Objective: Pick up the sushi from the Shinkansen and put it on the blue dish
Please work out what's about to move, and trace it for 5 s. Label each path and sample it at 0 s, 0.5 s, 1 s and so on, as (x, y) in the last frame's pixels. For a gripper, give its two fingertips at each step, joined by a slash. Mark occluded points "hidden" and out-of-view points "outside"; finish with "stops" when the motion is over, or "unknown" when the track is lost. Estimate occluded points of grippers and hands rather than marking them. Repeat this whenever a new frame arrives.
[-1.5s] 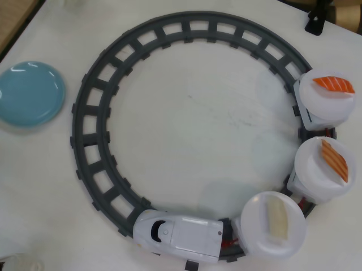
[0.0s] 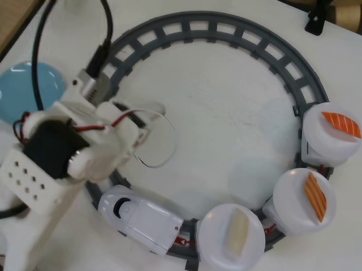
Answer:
pale white sushi: (237, 233) (222, 233) (208, 233) hidden hidden hidden hidden hidden hidden hidden hidden
orange striped shrimp sushi: (315, 197) (305, 207) (295, 217) (283, 224) (270, 231) (257, 237) (242, 241) (227, 243) (212, 243) (195, 242) (180, 239)
bright orange salmon sushi: (342, 125) (340, 138) (339, 152) (334, 164) (329, 177) (324, 189) (317, 200) (308, 210) (297, 220) (284, 228) (271, 235)
white toy Shinkansen locomotive: (140, 220) (129, 210) (117, 201) (110, 191) (104, 180) (98, 169) (94, 158) (90, 146) (88, 135) (87, 122) (87, 110)
train car with white plate: (231, 237) (215, 237) (200, 238) (186, 235) (173, 232) (159, 229) (147, 223) (135, 215) (124, 206) (114, 196) (105, 186)
train car with white plate: (303, 202) (292, 210) (282, 218) (269, 224) (257, 229) (245, 234) (231, 237) (217, 238) (203, 238) (188, 236) (173, 234)
train car with white plate: (331, 134) (329, 146) (327, 159) (322, 170) (316, 181) (311, 192) (303, 201) (294, 210) (284, 218) (271, 225) (259, 230)
white robot gripper: (162, 109)/(137, 112) (183, 169)/(162, 158) (204, 230)/(186, 204) (198, 240)/(182, 213) (184, 237)/(170, 214) (170, 234)/(158, 214) (152, 223)/(146, 212) (114, 188)/(106, 179) (63, 138)/(51, 132) (43, 108)/(31, 104) (35, 97)/(22, 93)

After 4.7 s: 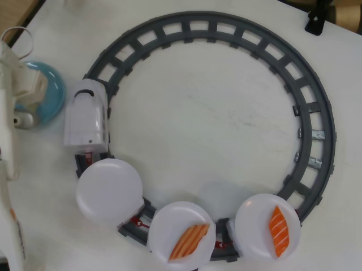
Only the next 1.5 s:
orange striped shrimp sushi: (189, 242) (174, 237) (159, 232) (145, 225)
bright orange salmon sushi: (279, 231) (265, 238) (250, 242) (235, 245)
white toy Shinkansen locomotive: (87, 116) (88, 106) (90, 96) (93, 85)
train car with white plate: (110, 193) (102, 181) (95, 170) (90, 157)
train car with white plate: (182, 236) (168, 232) (155, 226) (142, 220)
train car with white plate: (266, 228) (254, 232) (240, 235) (225, 238)
white robot gripper: (36, 97)/(23, 93) (36, 97)/(21, 92) (33, 95)/(14, 88) outside

